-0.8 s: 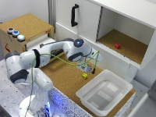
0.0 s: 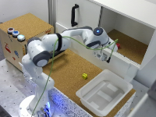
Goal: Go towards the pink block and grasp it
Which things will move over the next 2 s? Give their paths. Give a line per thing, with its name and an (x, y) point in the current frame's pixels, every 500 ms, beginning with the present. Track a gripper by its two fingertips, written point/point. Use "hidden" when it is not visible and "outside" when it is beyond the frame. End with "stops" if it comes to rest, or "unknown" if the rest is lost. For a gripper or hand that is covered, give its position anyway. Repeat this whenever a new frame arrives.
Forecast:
gripper: (113, 49)/(105, 45) (118, 46)/(110, 42) (119, 48)/(111, 43) (120, 47)/(113, 43) (121, 46)/(114, 42)

